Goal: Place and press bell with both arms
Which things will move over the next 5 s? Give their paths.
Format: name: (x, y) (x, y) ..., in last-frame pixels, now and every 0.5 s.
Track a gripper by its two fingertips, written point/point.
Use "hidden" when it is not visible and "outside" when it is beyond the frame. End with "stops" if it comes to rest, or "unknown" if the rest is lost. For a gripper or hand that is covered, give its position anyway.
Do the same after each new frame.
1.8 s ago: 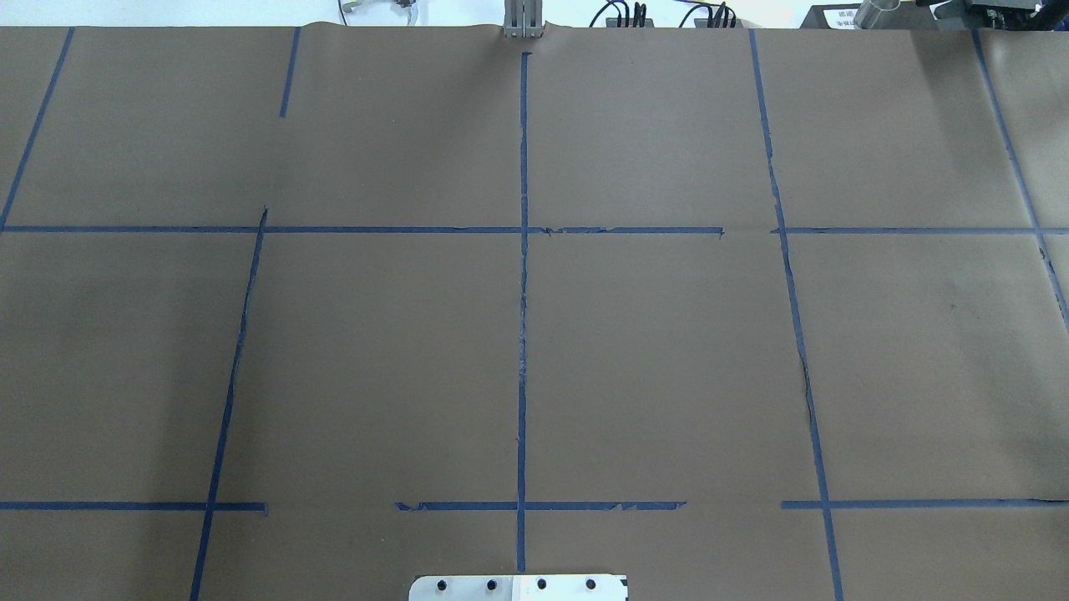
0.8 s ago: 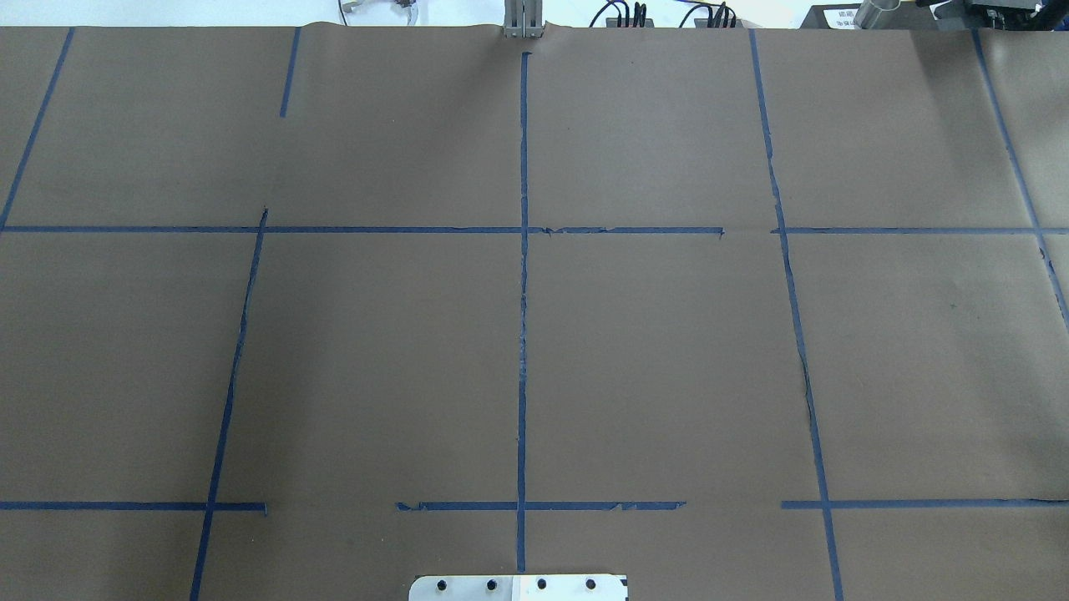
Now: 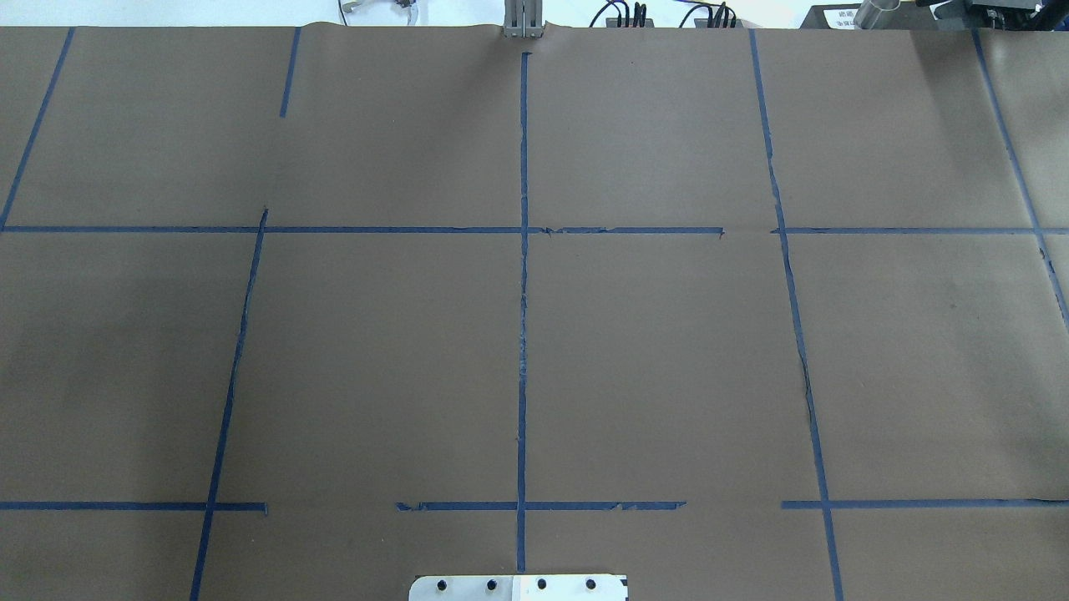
robot's left gripper: outside outside outside outside outside outside outside outside outside outside (83, 206)/(129, 215)

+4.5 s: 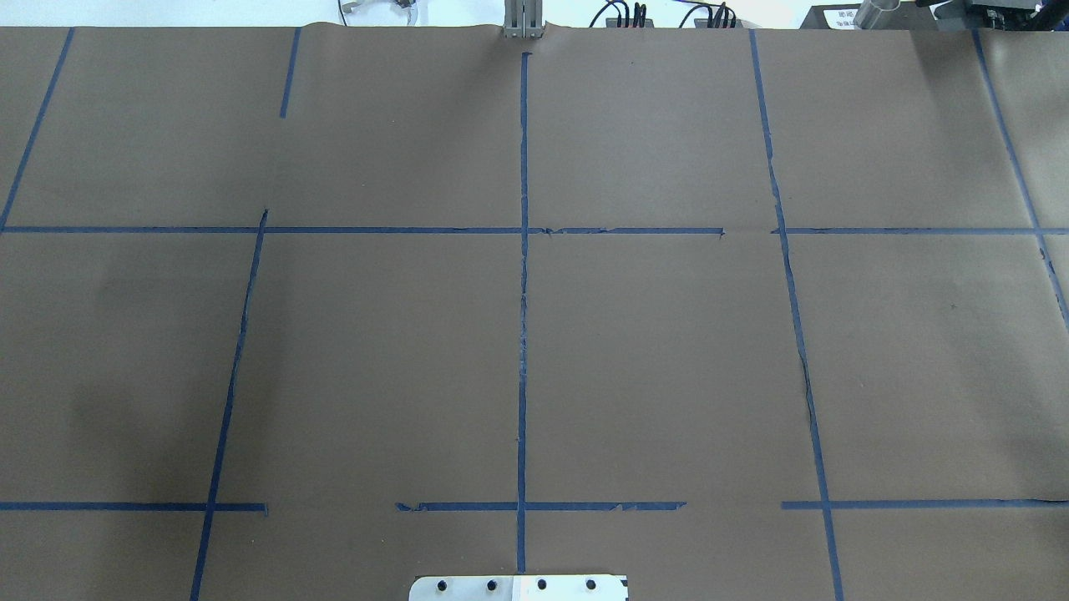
light blue bell: hidden hidden (316, 214) (460, 229) (515, 253) (519, 260) stops
robot's left gripper: outside (83, 206)/(129, 215) (312, 219)/(358, 218) (455, 235)/(498, 230) (499, 259)/(540, 254) (499, 260)/(552, 253) (484, 236)/(545, 229) (360, 207)/(425, 210) (136, 164)/(202, 178) outside outside
robot's right gripper: outside outside outside outside outside outside outside (1066, 241)/outside (949, 224)/(1012, 215) (735, 223)/(800, 221) (562, 233)/(626, 236)

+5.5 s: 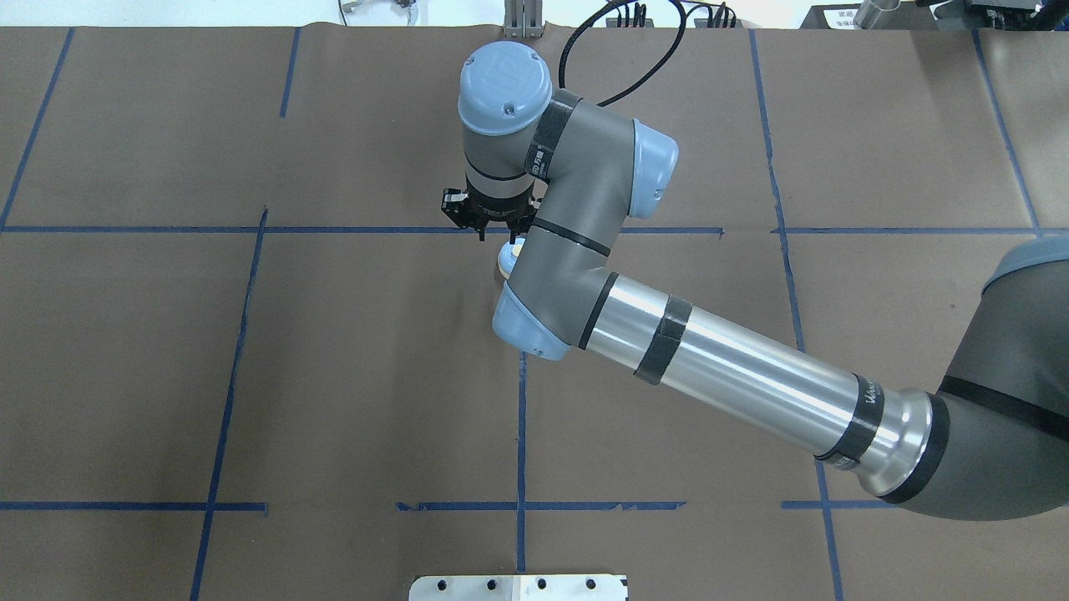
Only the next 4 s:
robot's right gripper: (483, 235)/(516, 238) (504, 239)/(504, 239) (519, 248)/(519, 248) (517, 250)/(517, 250) (518, 216)/(523, 216) (592, 163)/(640, 168) (788, 147)/(852, 139) (1009, 201)/outside outside

